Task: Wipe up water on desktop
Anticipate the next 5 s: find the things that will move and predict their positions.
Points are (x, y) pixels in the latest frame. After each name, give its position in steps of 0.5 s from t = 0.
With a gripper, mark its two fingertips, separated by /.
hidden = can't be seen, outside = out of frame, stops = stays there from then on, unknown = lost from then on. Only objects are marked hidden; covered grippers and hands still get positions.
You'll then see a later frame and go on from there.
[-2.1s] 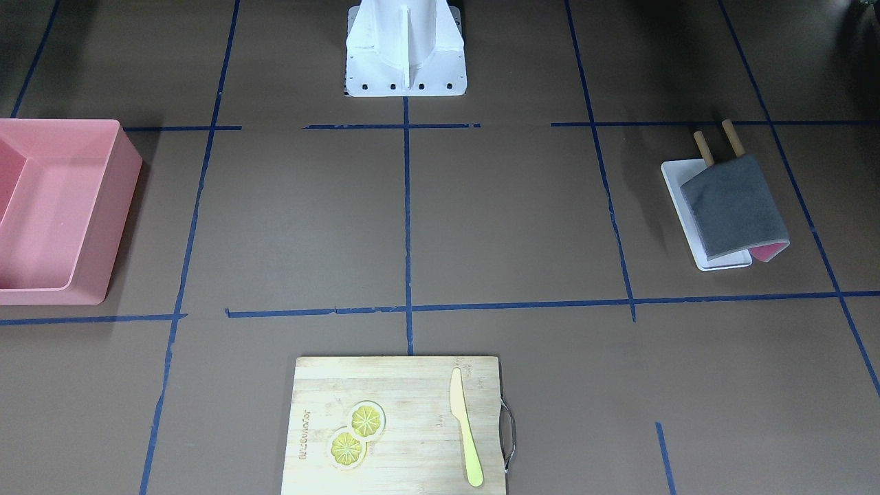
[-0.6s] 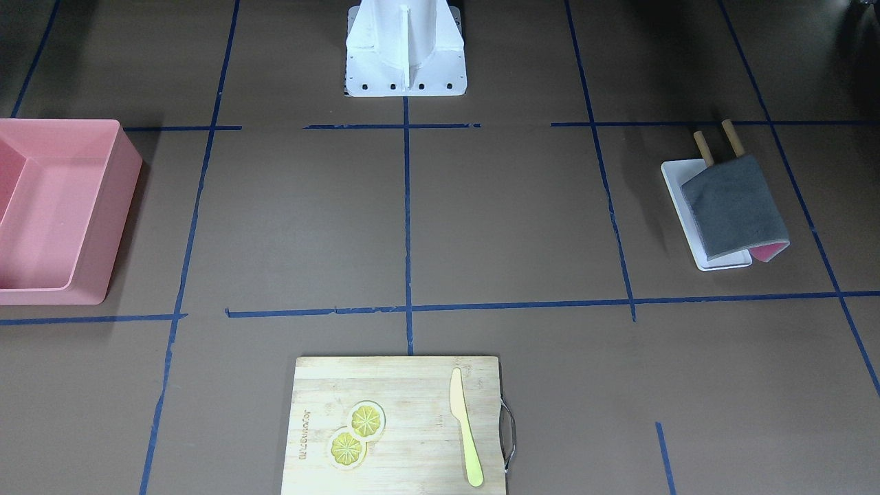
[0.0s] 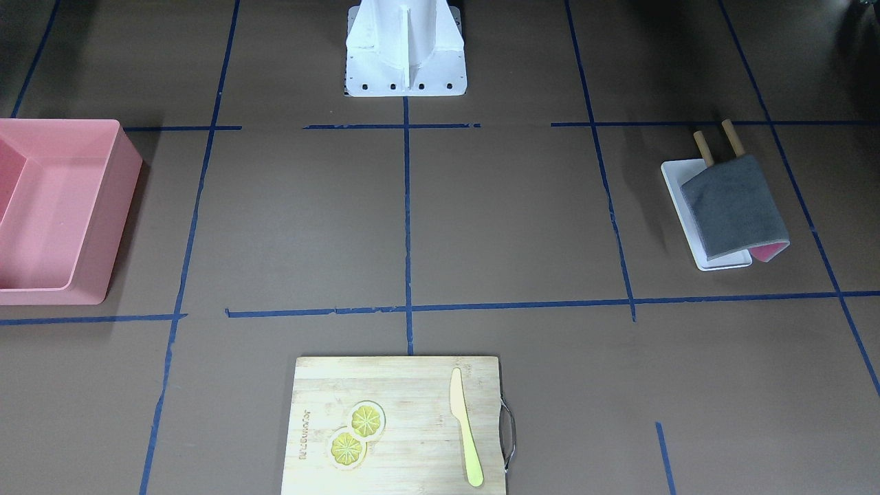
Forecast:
robot's left gripper: outside outside outside outside (853, 169)/(811, 166) (798, 177)/(760, 176) (776, 180)/(742, 179) (770, 181)/(742, 180) (767, 181)/(746, 180) (764, 180)/(748, 180) (759, 179)/(752, 179)

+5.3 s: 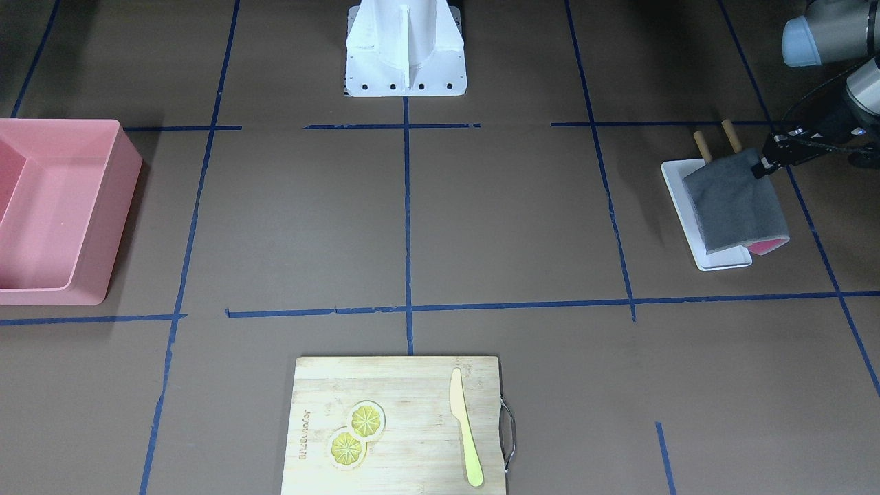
grey cloth with pink underside: (737, 202) (757, 196) (767, 186) (759, 172) (721, 173) (665, 185) (609, 196) (550, 208) (488, 222) (444, 208) (409, 192)
robot's left gripper: (755, 175)/(754, 175) (771, 169)/(770, 169) (788, 158)/(787, 158) (782, 136)/(780, 136) (764, 139)/(763, 139) (672, 154)/(670, 155) (607, 158)/(605, 159) (550, 169)/(548, 170) (484, 190)/(482, 191) (437, 184)/(435, 184) (403, 156)/(401, 157)
robot's right gripper: outside outside outside outside outside (43, 249)/outside (228, 208)/(164, 239) (350, 169)/(296, 200) (372, 149)/(320, 177) (389, 134)/(340, 160) (395, 130)/(347, 156)

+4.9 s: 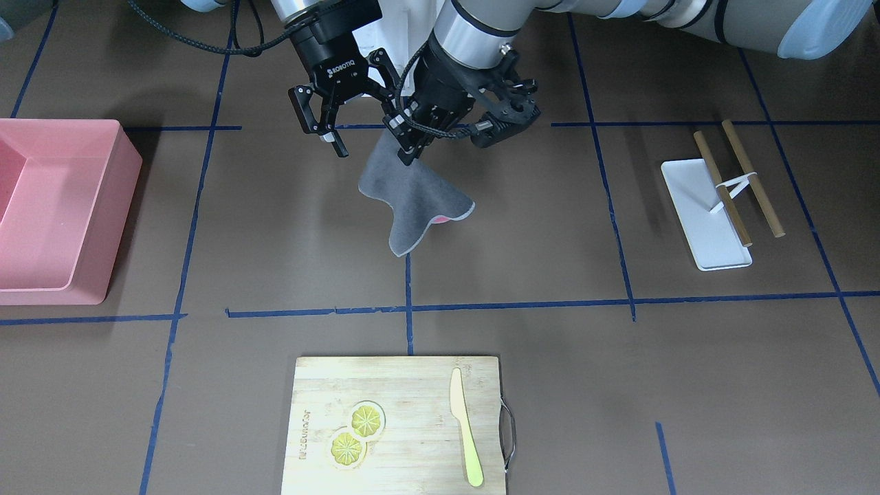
grey cloth with pink underside: (411, 194) (398, 183) (394, 181) (392, 179) (392, 180) (395, 182) (399, 184) (399, 184) (399, 184) (377, 186) (340, 190)
robot's left gripper: (407, 160)/(405, 161) (391, 146)/(389, 147) (384, 140)/(383, 140) (385, 140)/(384, 141) (388, 143)/(387, 143) (390, 145)/(388, 145) (393, 148)/(391, 148) (393, 148)/(392, 148) (404, 143)/(381, 151) (420, 133)/(370, 149) (465, 143)/(418, 163)
robot's right gripper: (394, 130)/(346, 157) (395, 131)/(352, 155) (391, 138)/(361, 155) (389, 140)/(364, 154) (389, 139)/(363, 154) (388, 140)/(362, 154) (383, 144)/(367, 152) (377, 148)/(374, 149) (376, 146)/(373, 147) (374, 145)/(371, 146) (349, 152)/(347, 153)

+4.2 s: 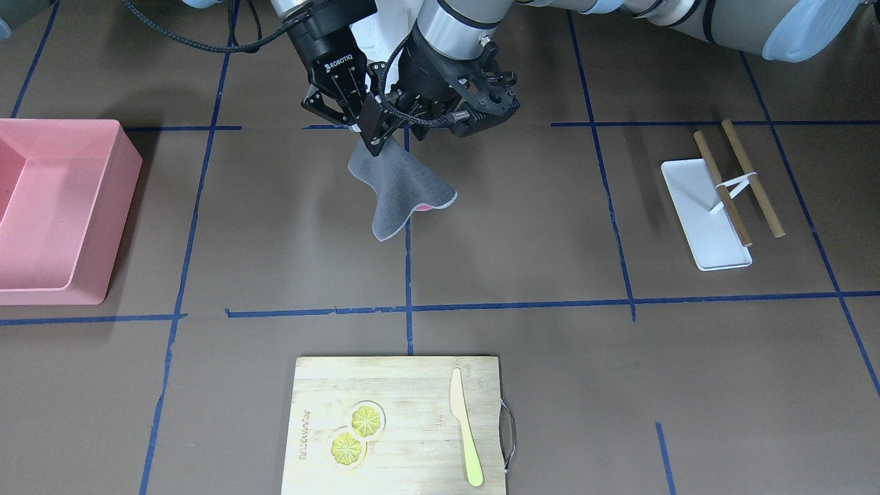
grey cloth with pink underside: (399, 184) (362, 188) (325, 191) (282, 197) (211, 212) (188, 223) (213, 227) (249, 212) (288, 193) (306, 185) (266, 228)
robot's left gripper: (412, 139)/(375, 151) (427, 135)/(377, 152) (506, 146)/(461, 166) (600, 105)/(549, 119) (688, 87)/(633, 94) (722, 76)/(668, 81) (726, 77)/(672, 83) stops
robot's right gripper: (375, 145)/(373, 146) (369, 146)/(366, 148) (329, 156)/(327, 157) (269, 165)/(267, 166) (181, 180)/(179, 181) (175, 200)/(173, 201) (223, 192)/(221, 193) (268, 179)/(266, 179) (306, 158)/(305, 159) (332, 146)/(330, 148) (295, 193)/(293, 194)

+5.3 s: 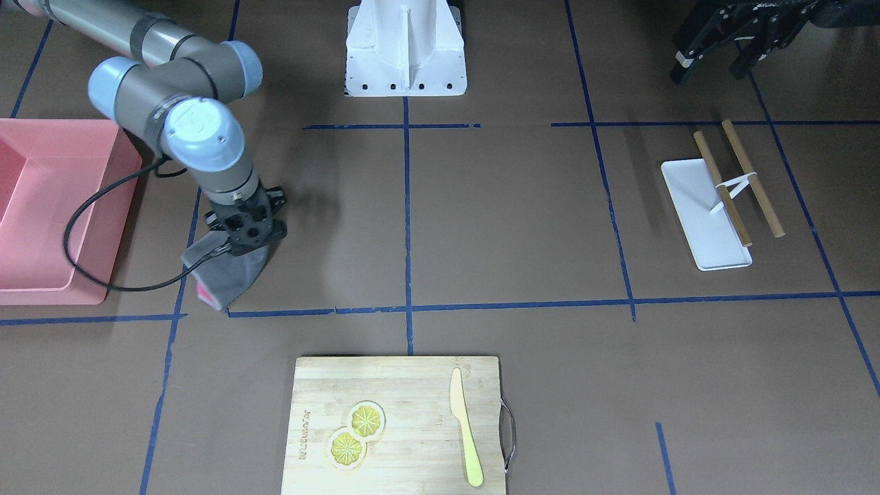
grey cloth with pink underside: (228, 267) (240, 254) (255, 240) (280, 225) (305, 211) (283, 206) (217, 211) (129, 201) (25, 179) (7, 183) (18, 192)
robot's left gripper: (731, 76)/(676, 82) (743, 76)/(688, 82) (756, 78)/(700, 83) (759, 77)/(703, 83) (765, 76)/(709, 82) (769, 79)/(713, 84) (774, 81)/(717, 86) (839, 89)/(775, 92) outside outside outside
robot's right gripper: (255, 229)/(253, 230) (253, 235)/(251, 236) (290, 204)/(288, 205) (324, 171)/(322, 172) (344, 163)/(342, 164) (330, 170)/(328, 171) (241, 161)/(238, 162) (98, 156)/(95, 157) outside outside outside

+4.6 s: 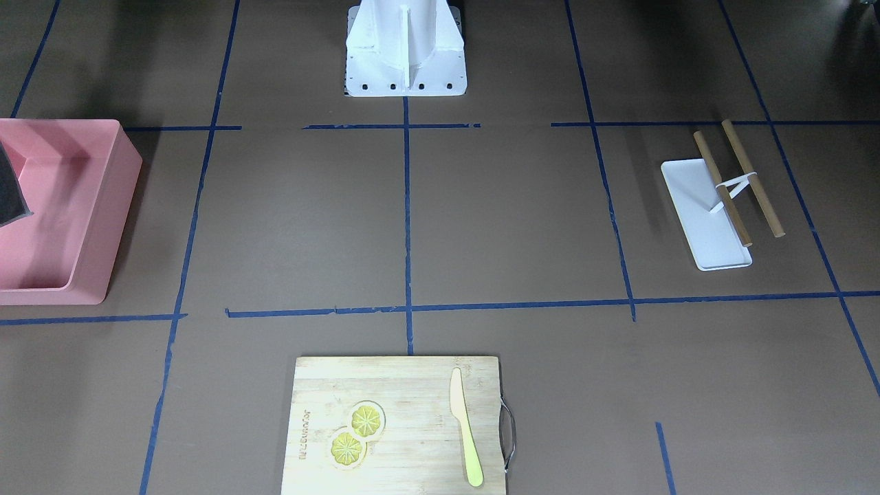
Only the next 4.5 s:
grey cloth with pink underside: (6, 186) (22, 194) (39, 202) (48, 206) stops

